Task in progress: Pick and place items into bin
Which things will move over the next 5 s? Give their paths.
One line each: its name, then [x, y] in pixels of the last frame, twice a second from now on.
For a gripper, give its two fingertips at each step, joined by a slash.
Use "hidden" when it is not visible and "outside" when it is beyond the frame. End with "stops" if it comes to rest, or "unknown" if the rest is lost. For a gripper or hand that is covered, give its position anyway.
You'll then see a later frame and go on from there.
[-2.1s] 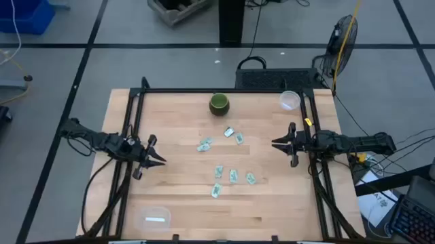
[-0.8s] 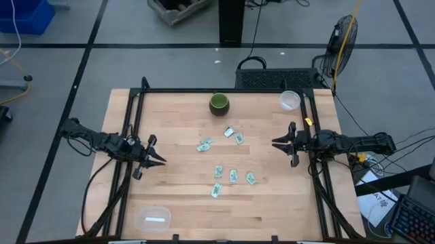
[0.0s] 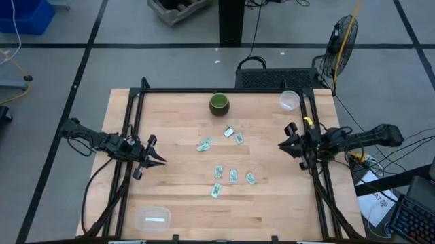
teal candy packet: [250, 178] [250, 178] [250, 178] [251, 179] [251, 179] [249, 177] [248, 175] [252, 161] [264, 128] [276, 95] hidden
robot's right gripper: [278, 147]/[278, 146] [251, 170]/[251, 166] [250, 187]/[249, 178] [257, 186]/[254, 177] [254, 184]/[252, 176] [254, 181]/[253, 177] [253, 179]/[253, 178] [248, 165]/[248, 165] [256, 122]/[256, 122] [278, 91]/[278, 91] [286, 97]/[286, 97]

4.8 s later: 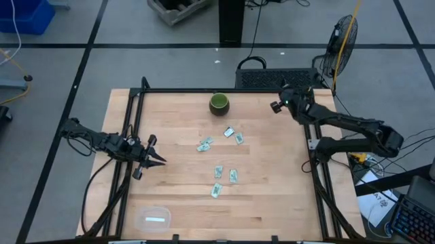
robot's right gripper: [287, 92]/[287, 92] [286, 102]/[286, 102] [287, 103]/[287, 103] [286, 103]/[289, 101] [259, 115]/[261, 113] [245, 151]/[245, 146] [239, 166]/[237, 160] [236, 184]/[233, 178] [232, 185]/[230, 179] [234, 181]/[232, 176] [232, 179]/[232, 178]

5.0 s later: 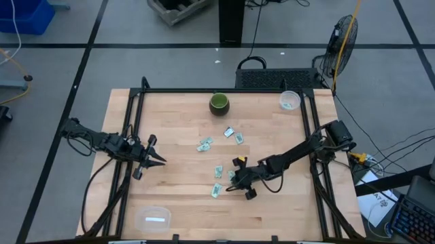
teal candy packet: [232, 176] [235, 164] [252, 133] [271, 104] hidden hidden hidden hidden hidden [287, 104] [287, 104]
robot's right gripper: [232, 179]/[232, 178] [233, 167]/[233, 167] [247, 137]/[247, 137] [266, 105]/[266, 105] [281, 94]/[281, 94] [282, 99]/[282, 99] [283, 100]/[285, 99] [265, 102]/[268, 99] [248, 125]/[249, 121] [247, 153]/[246, 148] [245, 148]/[244, 144]

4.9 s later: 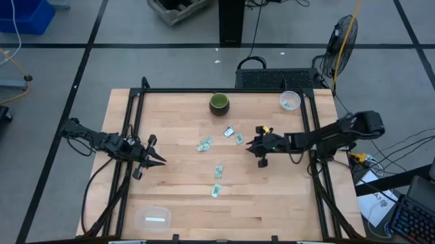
teal candy packet: [239, 138] [239, 138] [239, 138] [239, 138] [240, 138] [239, 138] [239, 137] [240, 137] [241, 134] [246, 126] [262, 105]
robot's right gripper: [246, 148]/[246, 144] [243, 142]/[243, 138] [243, 143]/[243, 139] [243, 141]/[243, 139] [242, 141]/[242, 141] [242, 141]/[242, 140] [242, 146]/[242, 140] [241, 143]/[242, 138] [241, 140]/[241, 139] [243, 132]/[243, 132] [264, 102]/[264, 102]

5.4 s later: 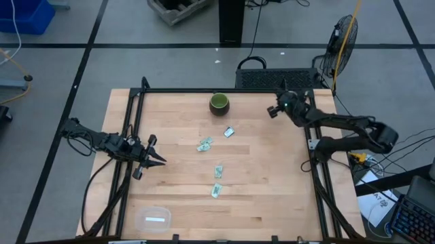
robot's left gripper: [166, 162]/[165, 164] [166, 162]/[165, 164] [166, 162]/[165, 164] [166, 162]/[165, 164] [166, 162]/[165, 164] [166, 162]/[165, 164] [166, 162]/[165, 164] [166, 162]/[165, 164] [166, 162]/[165, 164] [166, 162]/[165, 164] [162, 140]/[161, 143]
robot's right gripper: [280, 98]/[280, 98] [284, 101]/[284, 101] [280, 100]/[283, 99] [253, 123]/[255, 120] [260, 149]/[260, 149] [273, 149]/[273, 149] [281, 147]/[281, 147] [275, 154]/[275, 154] [275, 148]/[275, 148] stops

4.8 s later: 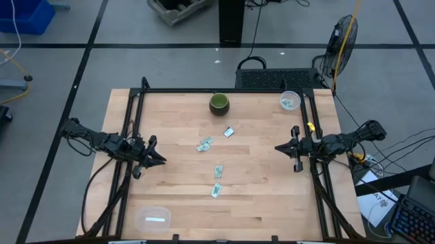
robot's left gripper: [166, 159]/[165, 162] [154, 131]/[153, 133] [167, 126]/[167, 128] [183, 130]/[184, 132] [200, 151]/[201, 154] [198, 145]/[201, 149] [194, 143]/[199, 148] [193, 143]/[199, 147] [199, 145]/[204, 149] [198, 146]/[202, 152] [199, 147]/[202, 154]

